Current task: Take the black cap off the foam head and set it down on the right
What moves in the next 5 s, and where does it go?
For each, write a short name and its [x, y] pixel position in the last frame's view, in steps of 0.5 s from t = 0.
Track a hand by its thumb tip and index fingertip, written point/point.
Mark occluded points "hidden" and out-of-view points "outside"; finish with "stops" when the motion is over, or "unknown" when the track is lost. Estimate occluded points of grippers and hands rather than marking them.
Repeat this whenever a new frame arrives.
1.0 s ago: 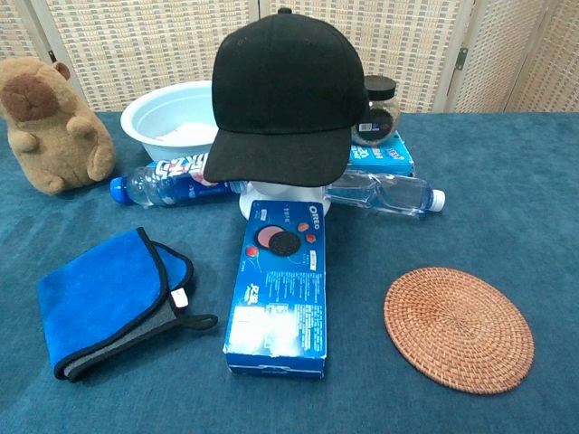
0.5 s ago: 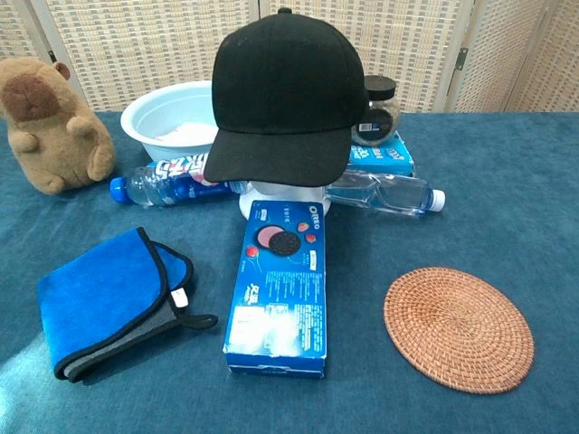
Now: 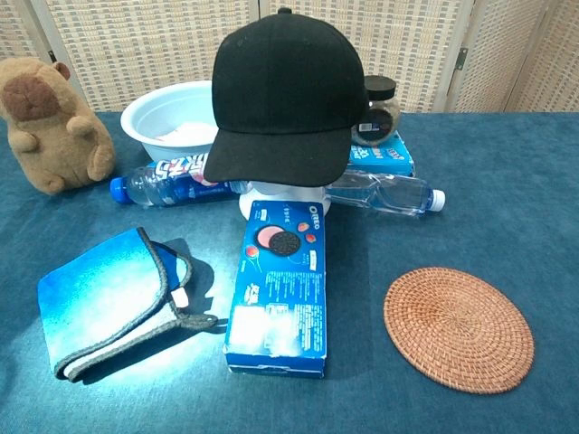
black baseball cap: [286, 99] [286, 99] [286, 99] [286, 99] [286, 99] [281, 97] [279, 95] [280, 88] [279, 70] [278, 55] [276, 44]
five-fingered robot hand: outside [509, 207]/[460, 140] [405, 193]/[363, 131] [355, 202]/[317, 145] [327, 198]/[292, 142] [307, 198]/[273, 146] [299, 193]/[270, 148] [288, 166]/[274, 143] [283, 125]/[275, 108] [279, 84]/[274, 71] [284, 41]/[280, 21]

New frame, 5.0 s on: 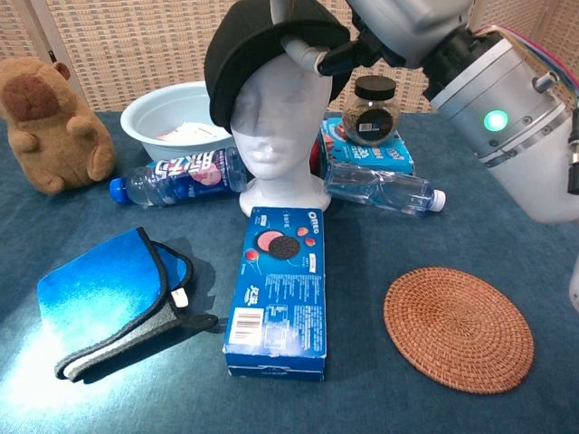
black baseball cap: [276, 44] [273, 27] [261, 2] [271, 2] [404, 2] [470, 30] [487, 66] [492, 112] [478, 132] [487, 155] [487, 169]
five-fingered robot hand: [284, 41]/[280, 21] [295, 1]/[289, 0] outside outside outside outside outside [549, 59]/[553, 40] [545, 125]/[541, 111] [566, 182]/[538, 100] outside

